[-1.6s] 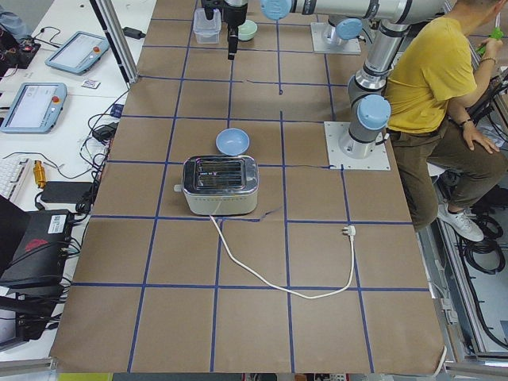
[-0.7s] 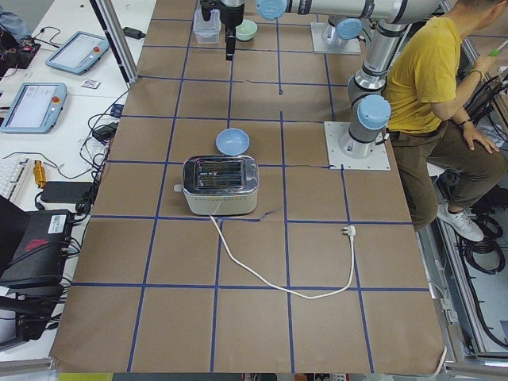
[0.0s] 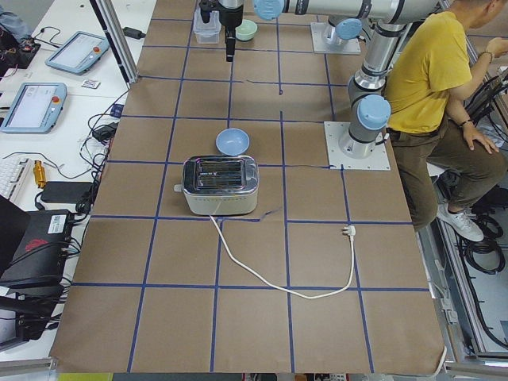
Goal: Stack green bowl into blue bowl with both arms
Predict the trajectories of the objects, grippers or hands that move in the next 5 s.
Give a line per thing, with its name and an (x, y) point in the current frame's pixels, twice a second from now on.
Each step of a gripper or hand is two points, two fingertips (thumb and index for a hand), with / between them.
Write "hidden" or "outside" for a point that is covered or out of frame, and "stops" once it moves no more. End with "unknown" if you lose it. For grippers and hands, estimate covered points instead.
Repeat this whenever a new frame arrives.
blue bowl: (233, 142) (233, 142) (233, 142) (233, 142) (233, 142) (233, 142) (233, 142) (233, 142) (232, 134) (230, 119) (228, 93)
green-handled reacher stick: hidden hidden hidden (484, 80) (480, 141) (477, 202) (480, 257) (502, 290) hidden hidden hidden
hand on the left: (500, 39)/(506, 42) (486, 61)/(495, 64) (471, 83)/(482, 87) (458, 106)/(470, 110) (452, 138)/(461, 145) (446, 169)/(452, 179) (454, 207)/(457, 219) (505, 257)/(501, 271) outside outside outside
hand on the right: (472, 149)/(491, 153) (468, 149)/(483, 153) (463, 149)/(475, 153) (459, 153)/(467, 156) (458, 183)/(467, 190) (456, 213)/(466, 224) (465, 252)/(473, 266) (499, 315)/(505, 329) outside outside outside
robot's left gripper: (231, 63)/(230, 47) (231, 64)/(231, 48) (231, 67)/(231, 51) (230, 99)/(230, 82) (229, 125)/(231, 107) (229, 150)/(232, 132) (233, 158)/(235, 144) (235, 164)/(236, 151) (235, 158)/(236, 156) (230, 135)/(230, 134) (228, 102)/(228, 101)
robot's right gripper: outside outside outside outside outside (240, 2)/outside (238, 18)/(240, 7) (241, 34)/(243, 22) (244, 41)/(245, 29) (244, 43)/(243, 32) (246, 45)/(245, 34)

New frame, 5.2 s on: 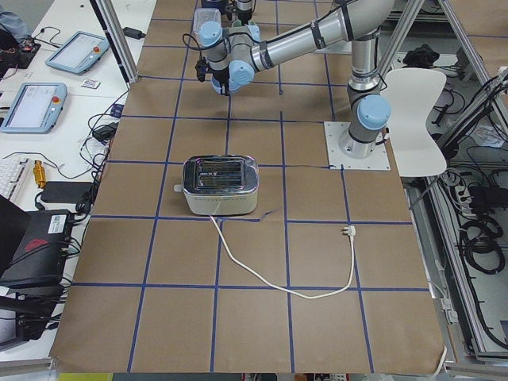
blue bowl: (227, 82) (233, 77) (240, 73) stops
green bowl: (245, 30) (242, 21) (240, 12) hidden hidden hidden hidden (244, 53) (244, 58) (243, 61) (242, 65)
robot's left gripper: (230, 94)/(230, 93) (242, 84)/(242, 83) (244, 84)/(244, 83) (234, 83)/(234, 73) (220, 69)/(222, 54) (226, 62)/(229, 46) (229, 64)/(231, 48) (230, 65)/(230, 49) (231, 65)/(231, 49) stops
robot's right gripper: (246, 44)/(245, 36) (244, 38)/(243, 38) (242, 27)/(242, 26) (237, 18)/(237, 17) (236, 25)/(236, 24) (234, 40)/(234, 40) (234, 57)/(235, 56) (233, 68)/(234, 67) (234, 73)/(235, 72) stops

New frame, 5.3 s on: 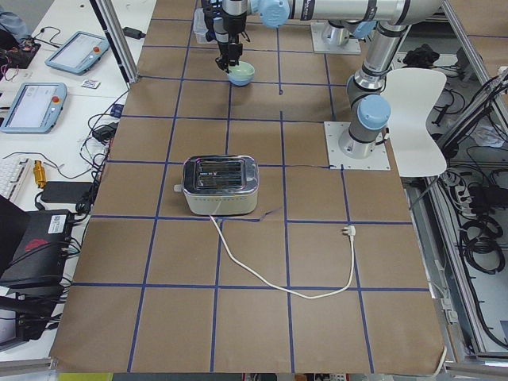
robot's right gripper: (229, 76)/(238, 68) (222, 64)/(232, 54) (222, 43)/(232, 30) (221, 22)/(226, 8) (227, 9)/outside (237, 0)/outside outside outside outside stops

